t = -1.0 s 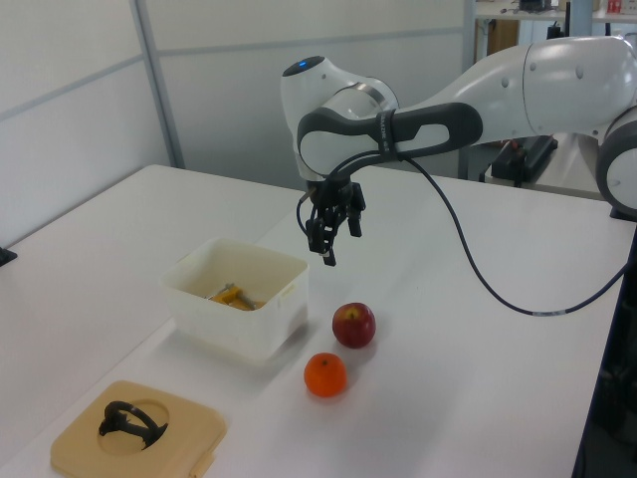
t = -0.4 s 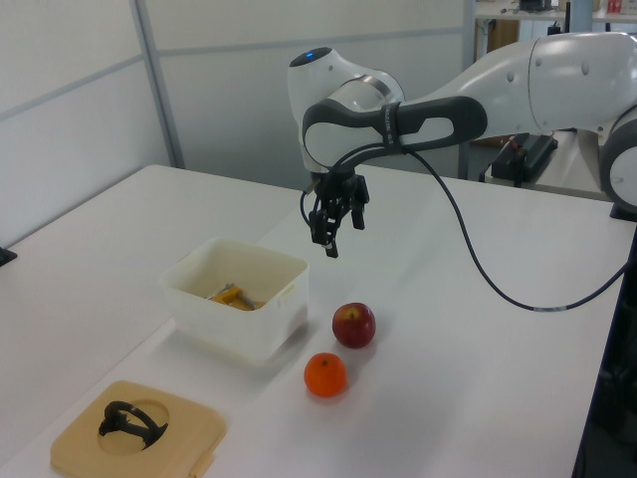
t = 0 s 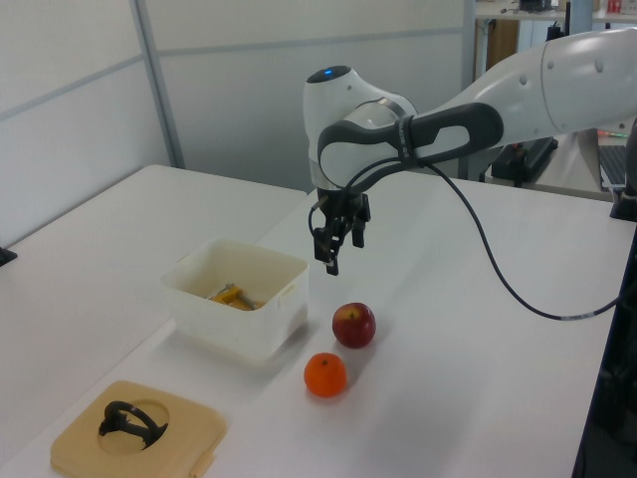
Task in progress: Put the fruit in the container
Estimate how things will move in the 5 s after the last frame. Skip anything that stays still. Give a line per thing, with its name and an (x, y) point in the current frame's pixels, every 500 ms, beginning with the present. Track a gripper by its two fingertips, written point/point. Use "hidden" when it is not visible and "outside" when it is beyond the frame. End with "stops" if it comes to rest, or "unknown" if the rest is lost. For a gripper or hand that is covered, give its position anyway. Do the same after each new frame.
red apple: (353, 326) (353, 326) (353, 326) (353, 326) (340, 289) (305, 243) (277, 260) (270, 296) stops
gripper: (358, 247)/(334, 272) (374, 282)/(354, 310) (371, 298)/(354, 328) (363, 311)/(348, 340) (361, 287)/(345, 315) (320, 231)/(298, 253) (292, 249)/(267, 269) (322, 274)/(297, 299) (351, 325)/(336, 358) (348, 354)/(336, 389) (333, 356)/(323, 391)

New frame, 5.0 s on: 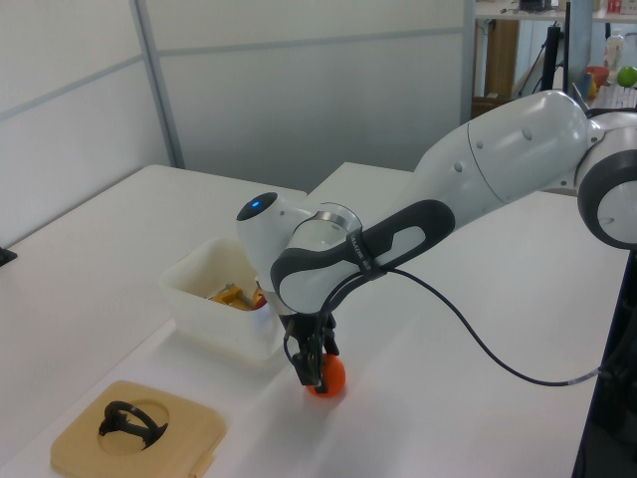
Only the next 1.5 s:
orange: (324, 375) (322, 351) (282, 272) (265, 268)
gripper: (333, 356)/(323, 391) (331, 336)/(321, 365) (301, 266)/(281, 287) (281, 262)/(255, 279)

